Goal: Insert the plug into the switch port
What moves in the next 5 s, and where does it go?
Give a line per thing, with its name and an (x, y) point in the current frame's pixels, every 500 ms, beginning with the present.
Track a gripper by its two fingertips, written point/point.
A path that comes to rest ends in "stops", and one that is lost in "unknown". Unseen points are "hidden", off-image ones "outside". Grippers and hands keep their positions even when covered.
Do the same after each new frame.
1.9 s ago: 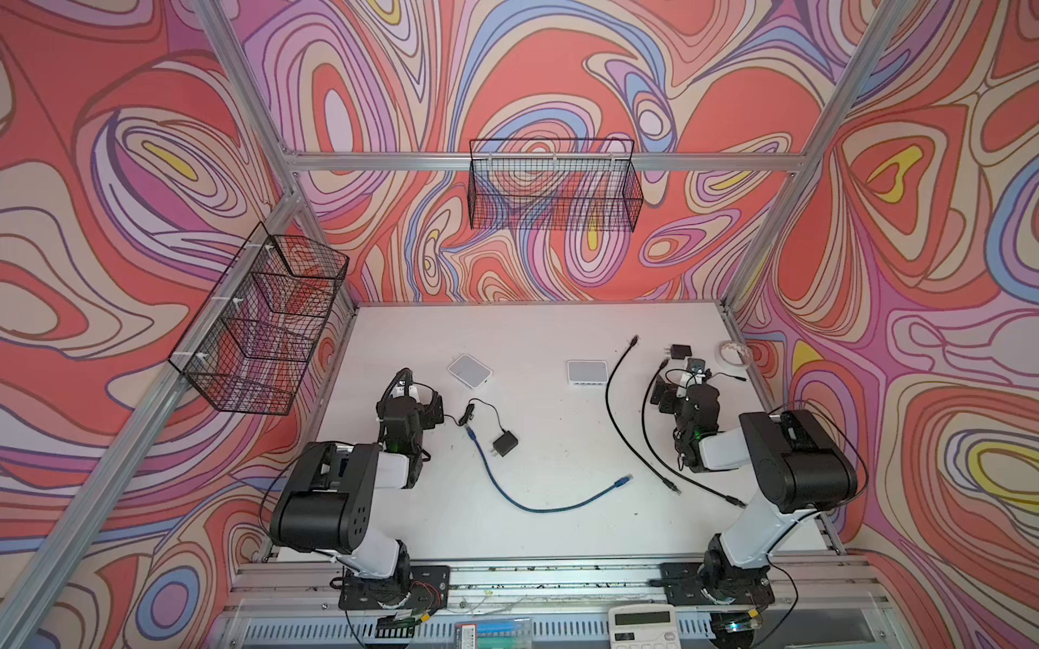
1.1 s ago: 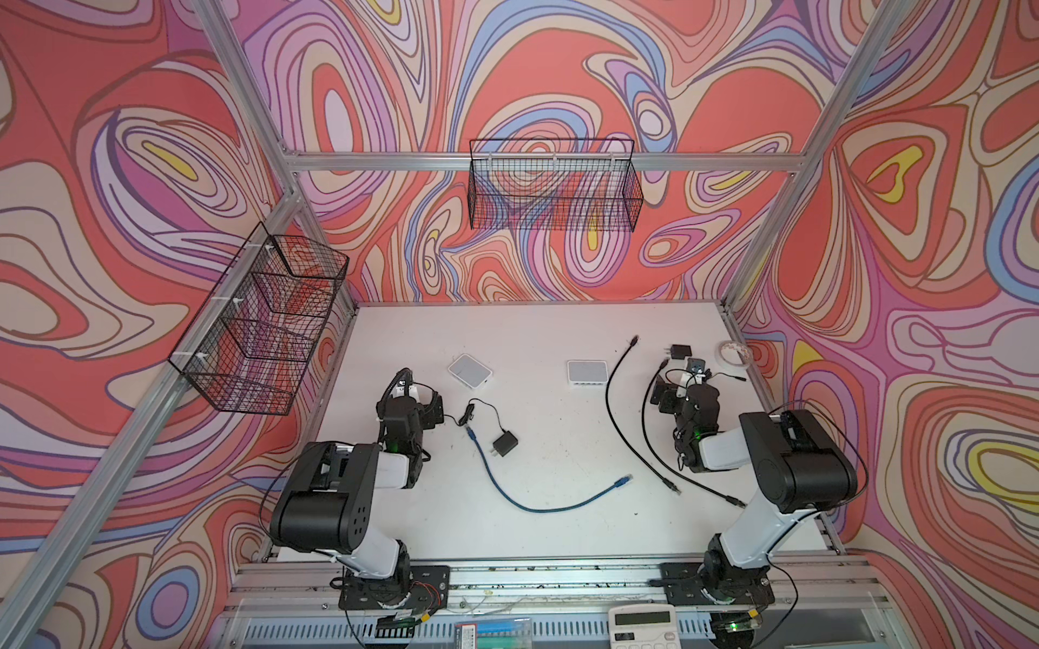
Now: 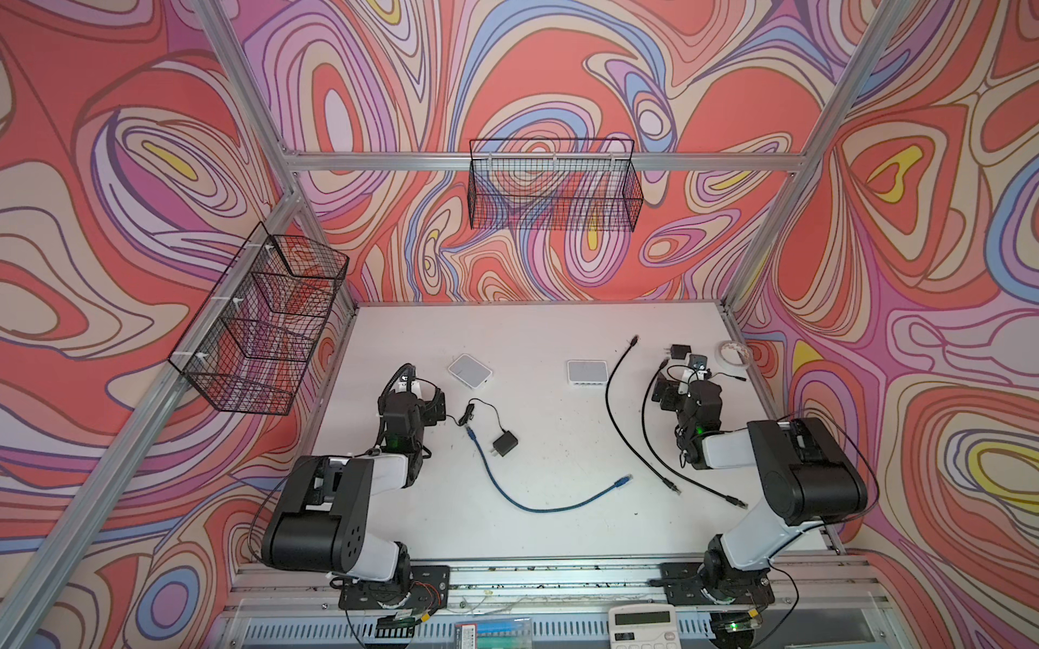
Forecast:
robot's left gripper: (396, 391)/(436, 389) (413, 372)/(454, 373) (407, 403)/(449, 393) (411, 422)/(452, 405) (427, 403)/(465, 385) (446, 384)/(480, 366) (453, 387)/(484, 367) (458, 383)/(488, 364) (457, 385)/(484, 365) (461, 383)/(481, 368) (466, 392)/(489, 377)
robot's right gripper: (660, 375)/(697, 380) (665, 353)/(704, 359) (649, 371)/(686, 379) (598, 403)/(636, 402) (576, 407)/(611, 402) (570, 406)/(604, 400) (560, 412)/(592, 402) (555, 416)/(586, 406) (553, 416)/(583, 405) (551, 417)/(581, 408) (551, 406)/(580, 409)

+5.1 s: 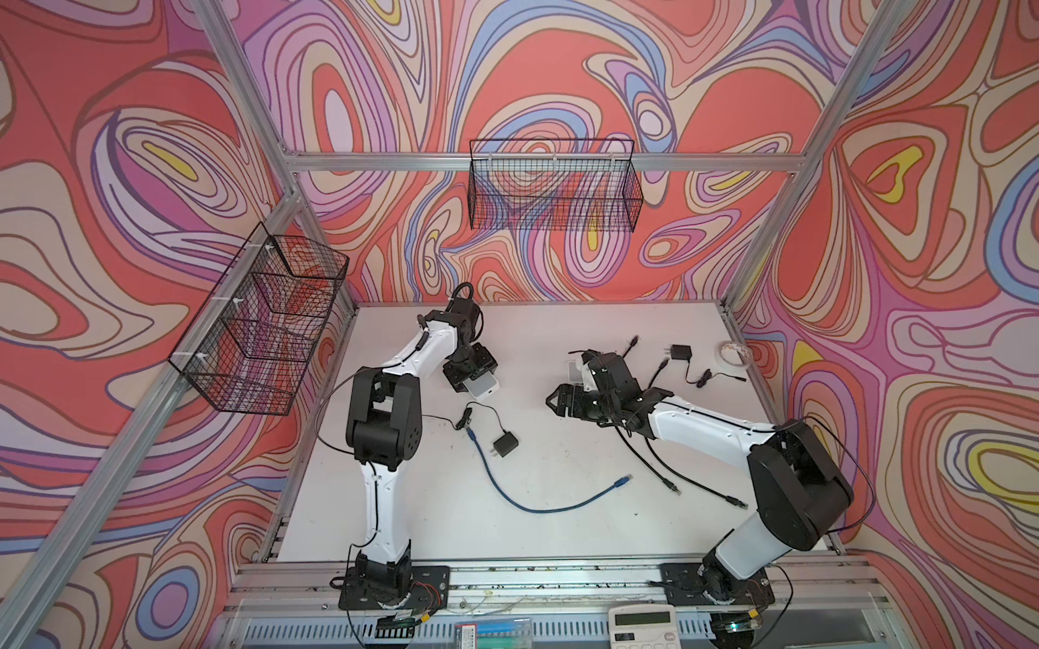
white network switch: (477, 381) (485, 385) (488, 386) (488, 385) (487, 385) (487, 385) (490, 383) (501, 376) (504, 376) (497, 378) (488, 378)
robot's left gripper: (469, 388)/(492, 373) (478, 386)/(501, 369) (478, 390)/(501, 372) (479, 389)/(502, 371) (479, 388)/(502, 369) (481, 389)/(503, 370) (478, 390)/(507, 365) (478, 395)/(499, 371) (490, 387)/(500, 369) (495, 379)/(500, 365) (499, 382)/(503, 372)
robot's right gripper: (547, 402)/(574, 406) (516, 392)/(537, 397) (508, 389)/(526, 395) (498, 381)/(514, 387) (492, 380)/(503, 386) (492, 382)/(496, 384) (492, 383)/(495, 385) (509, 383)/(511, 386) (512, 383)/(512, 386) (503, 386)/(503, 390) (496, 384)/(497, 388)

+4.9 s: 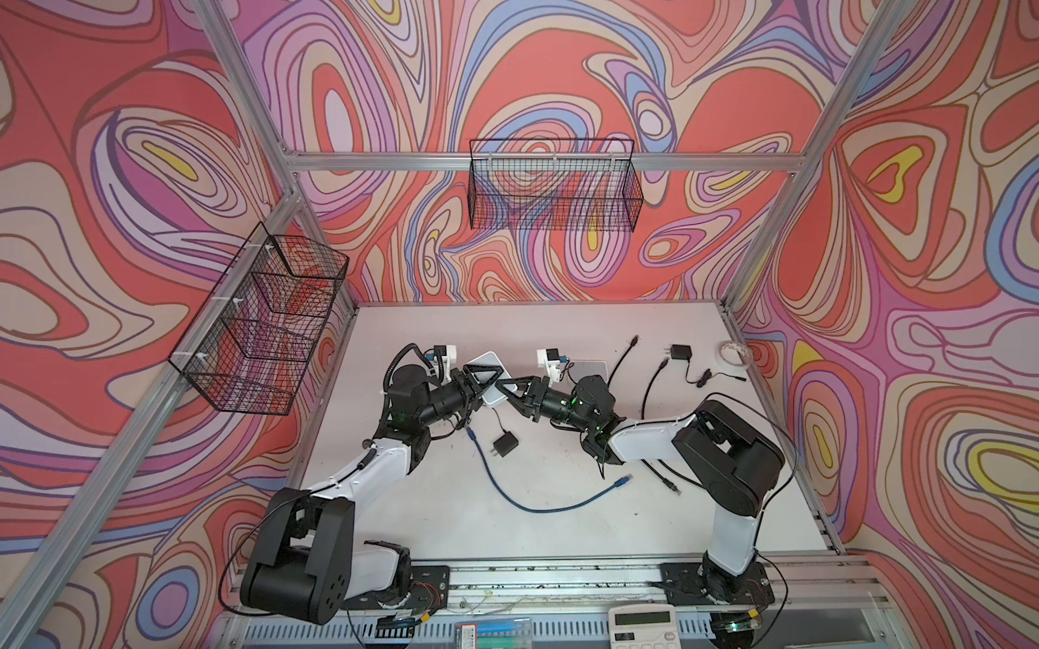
white network switch: (489, 378) (487, 380) (485, 378) (484, 382) (476, 385) (453, 397) (422, 415) (407, 427) (406, 433) stops
robot's left gripper: (499, 381)/(502, 370) (499, 385)/(502, 376) (496, 381)/(498, 374) (495, 385)/(497, 380) (490, 386)/(493, 381) (460, 396)/(464, 391) (425, 412)/(428, 406) (410, 427)/(413, 419) (411, 434)/(413, 426) stops
robot's right gripper: (496, 384)/(497, 388) (495, 387)/(496, 391) (493, 386)/(494, 389) (493, 391)/(499, 399) (507, 399)/(525, 401) (530, 421)/(551, 411) (499, 422)/(518, 408) (454, 429)/(470, 411) (452, 434)/(464, 414) (448, 433)/(455, 419) (451, 426)/(451, 425)

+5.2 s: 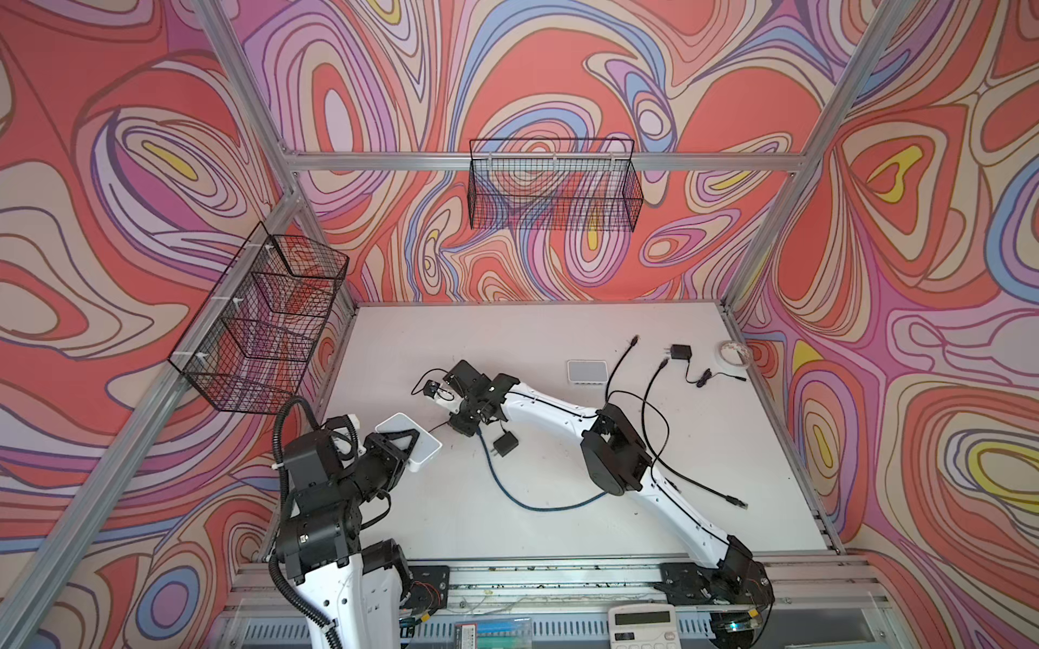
white network switch: (409, 441) (409, 445) (411, 451) (413, 454) stops
robot's left gripper: (413, 441)/(416, 433) (414, 444)/(417, 436) (417, 452)/(420, 445) stops
robot's right gripper: (455, 419)/(455, 419) (479, 402)/(479, 402) (500, 400)/(500, 400) (513, 421)/(513, 421) (507, 418)/(512, 413) (487, 423)/(493, 413) (470, 430)/(473, 419) (463, 430)/(465, 419) (459, 431)/(461, 422) (458, 430)/(459, 426) (457, 430)/(457, 429)

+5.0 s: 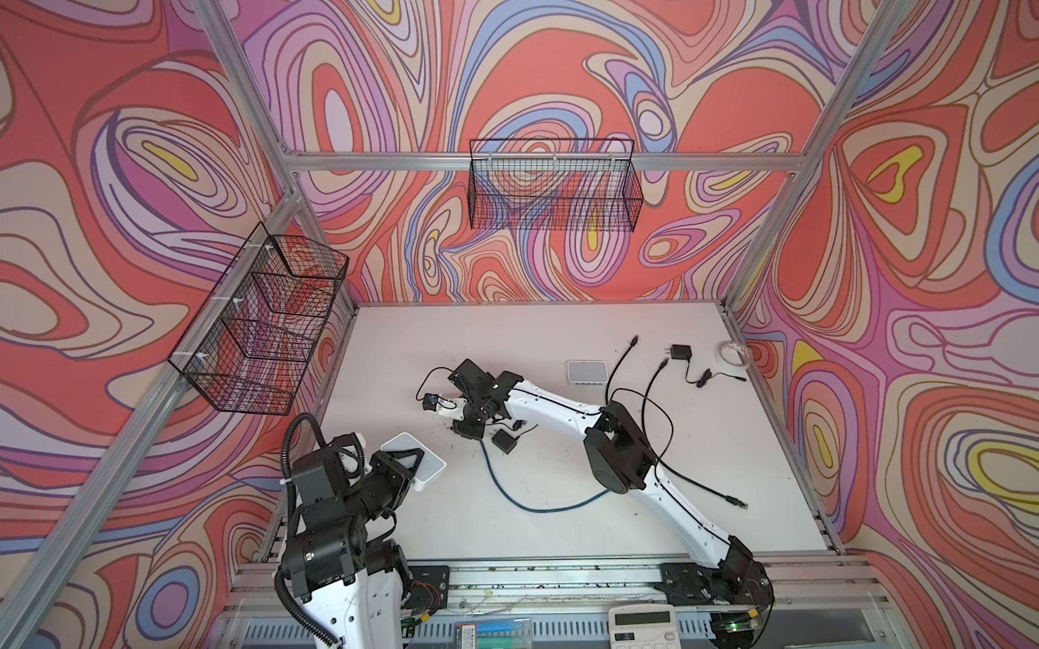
white network switch: (412, 461) (414, 452) (417, 426) (445, 408) (483, 389) (499, 382) stops
black power adapter with cord and plug: (507, 435) (514, 436) (521, 446) stops
robot's left gripper: (417, 460)/(421, 452) (419, 451)/(422, 443) (419, 424)/(421, 417) (447, 407)/(450, 401) (489, 386)/(493, 381) (504, 381)/(508, 376) stops
robot's right gripper: (457, 430)/(457, 429) (478, 399)/(478, 399) (507, 404)/(508, 403) (514, 411)/(515, 411) (520, 426)/(521, 425) (522, 425)/(522, 424) (524, 419)/(525, 418) (523, 411)/(523, 410) stops

